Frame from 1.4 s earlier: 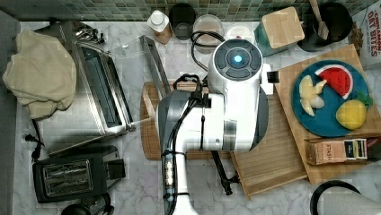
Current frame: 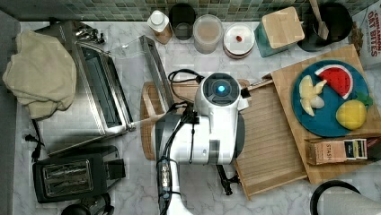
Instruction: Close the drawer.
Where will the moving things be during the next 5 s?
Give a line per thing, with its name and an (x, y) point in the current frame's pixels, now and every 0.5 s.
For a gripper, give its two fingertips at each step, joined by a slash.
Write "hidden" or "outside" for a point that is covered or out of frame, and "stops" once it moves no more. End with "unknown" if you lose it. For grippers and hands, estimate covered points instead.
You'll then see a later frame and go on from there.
wooden drawer with black handle: (261, 138) (261, 138) (261, 138) (261, 138) (261, 138) (261, 138) (262, 137) (270, 134) (291, 127) (303, 122) (308, 120)
gripper: (208, 122)/(203, 120) (189, 126)/(184, 126) (177, 128)/(173, 129) (190, 135)/(185, 135) (205, 153)/(200, 154) (207, 157)/(203, 159) (211, 149)/(206, 151) (216, 147)/(212, 149) (237, 141)/(233, 143) (273, 128)/(268, 130) (274, 128)/(269, 131)

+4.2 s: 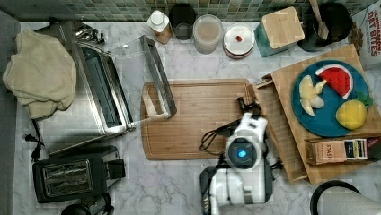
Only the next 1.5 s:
wooden drawer with black handle: (299, 124) (305, 121) (310, 119) (313, 118)
gripper: (253, 136)/(249, 137) (273, 128)/(268, 130) stops

